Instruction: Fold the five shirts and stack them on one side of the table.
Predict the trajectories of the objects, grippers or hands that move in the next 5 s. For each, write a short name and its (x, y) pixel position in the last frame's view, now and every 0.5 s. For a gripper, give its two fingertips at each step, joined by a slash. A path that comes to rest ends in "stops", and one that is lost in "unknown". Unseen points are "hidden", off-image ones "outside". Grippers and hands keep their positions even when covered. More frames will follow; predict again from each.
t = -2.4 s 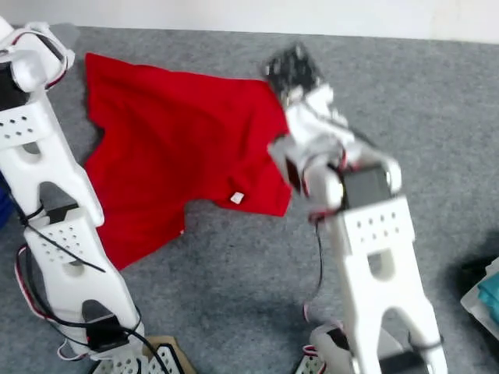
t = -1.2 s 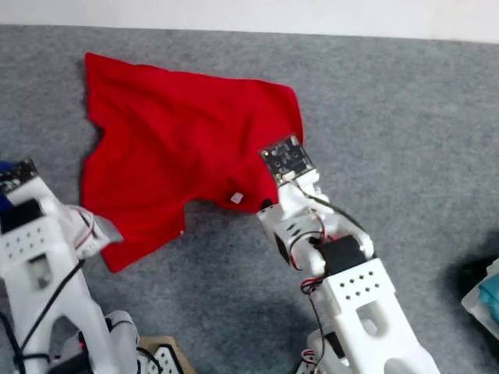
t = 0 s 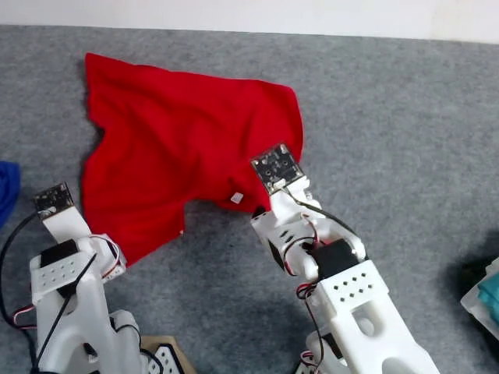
red T-shirt: (179, 150) (179, 150) (179, 150) (178, 150) (176, 150) (174, 151) (173, 151) (173, 151) (172, 148) (169, 138) (165, 129)
left gripper: (94, 268)/(121, 259) (103, 264)/(121, 258) (111, 260)/(121, 257) (103, 249)/(107, 247) (80, 237)/(84, 234) (64, 230)/(69, 227) (58, 227)/(63, 224) (58, 227)/(63, 224) (52, 215)/(56, 212) (35, 186)/(40, 183) (18, 157)/(23, 153)
right gripper: (259, 208)/(278, 199) (259, 208)/(278, 199) (256, 212)/(276, 202) (249, 225)/(272, 209) (253, 219)/(270, 206) (260, 208)/(268, 202) (264, 200)/(269, 197) (260, 198)/(264, 194) (261, 194)/(267, 191) (273, 181)/(280, 178) (285, 168)/(294, 164)

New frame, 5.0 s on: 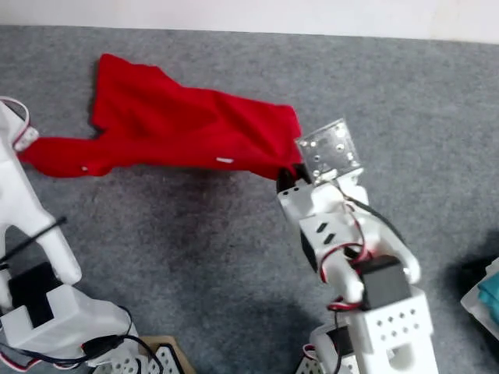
red T-shirt: (165, 129) (151, 139) (148, 191) (133, 162) (156, 101) (148, 55) (136, 97) (133, 179) (136, 212) (129, 164) (136, 160)
left gripper: (18, 157)/(23, 153) (0, 98)/(2, 92) outside outside outside outside outside outside outside outside (32, 53)/(37, 49)
right gripper: (285, 168)/(294, 164) (281, 176)/(289, 169) (300, 150)/(310, 140) (285, 98)/(296, 93) (295, 26)/(303, 22) (296, 5)/(305, 1) (317, 23)/(327, 18) (313, 89)/(326, 79) (311, 123)/(323, 115) (258, 90)/(267, 85) (244, 101)/(250, 97)

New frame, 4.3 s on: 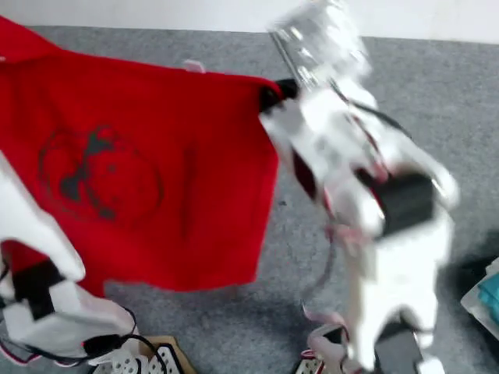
red T-shirt: (125, 168) (134, 158) (135, 171) (131, 180) (129, 185) (127, 190) (128, 193) (128, 197) (128, 200) stops
left gripper: outside (28, 42)/(34, 38) (42, 86)/(47, 82) (37, 129)/(42, 126) (32, 157)/(37, 154) (29, 183)/(33, 180) (30, 199)/(35, 196) (33, 214)/(38, 211) (31, 235)/(35, 232) (20, 250)/(25, 247) (15, 258)/(24, 252)
right gripper: (265, 89)/(275, 83) (248, 92)/(254, 88) (242, 126)/(248, 122) (237, 139)/(243, 136) (237, 159)/(242, 156) (237, 183)/(242, 180) (241, 196)/(247, 193) (247, 206)/(252, 203) (249, 210)/(254, 207) (247, 217)/(253, 214) (246, 225)/(252, 221)

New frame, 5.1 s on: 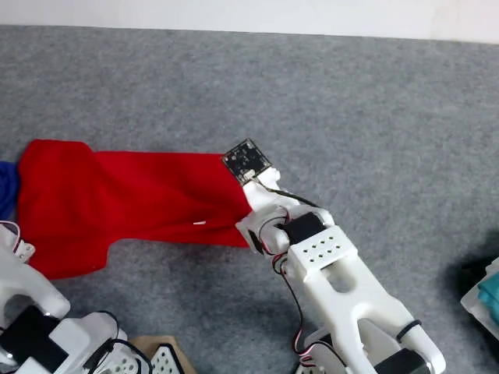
left gripper: (16, 259)/(25, 252) (11, 259)/(38, 240) (0, 252)/(12, 226) (13, 220)/(43, 200) (22, 240)/(46, 224) (30, 261)/(56, 244) (34, 263)/(79, 237) (31, 264)/(74, 240) (25, 265)/(49, 251) (25, 262)/(37, 255) (31, 262)/(38, 258)
right gripper: (246, 226)/(253, 222) (237, 241)/(254, 228) (238, 229)/(257, 215) (231, 221)/(250, 207) (227, 221)/(245, 208) stops

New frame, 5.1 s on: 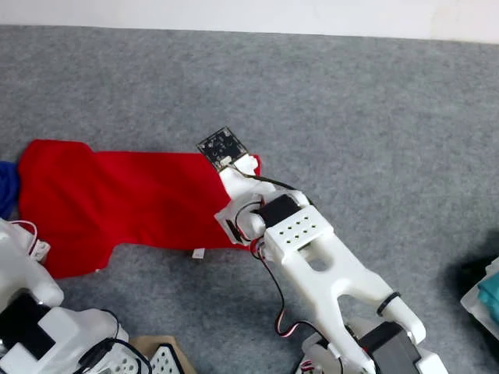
red T-shirt: (129, 204) (128, 205) (128, 206) (127, 206) (127, 206) (127, 206) (127, 206) (128, 206) (131, 203) (135, 198) (137, 194)
left gripper: (32, 263)/(38, 259) (29, 265)/(35, 261) (26, 267)/(31, 263) (23, 269)/(28, 265) (21, 270)/(34, 261) (19, 271)/(39, 260) (23, 272)/(37, 264) (36, 260)/(42, 256) (44, 229)/(50, 226) (47, 190)/(52, 187) (48, 165)/(64, 157)

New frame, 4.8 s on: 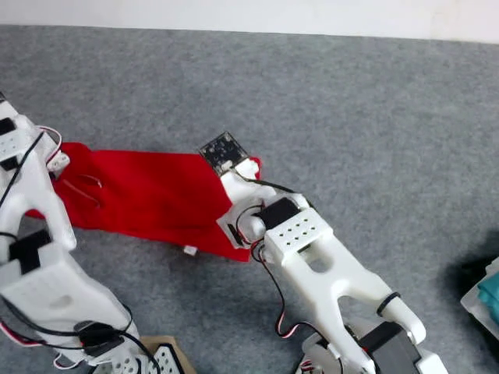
red T-shirt: (136, 194) (137, 193) (137, 193) (137, 193) (137, 193) (137, 192) (137, 191) (138, 191) (138, 191) (137, 191) (121, 191)
left gripper: (48, 168)/(54, 165) (48, 161)/(80, 145) (25, 150)/(65, 131) (32, 184)/(62, 170) (64, 219)/(90, 211) (85, 205)/(107, 199) (93, 205)/(108, 200) (63, 207)/(81, 199) (33, 208)/(54, 197) (7, 213)/(27, 199) (0, 222)/(9, 209)
right gripper: (228, 223)/(246, 211) (228, 223)/(246, 212) (228, 224)/(246, 212) (228, 224)/(246, 212) (228, 224)/(246, 212) (228, 224)/(246, 212) (228, 224)/(246, 212) (233, 215)/(247, 206) (238, 206)/(248, 201) (239, 198)/(244, 196) (192, 189)/(197, 186)

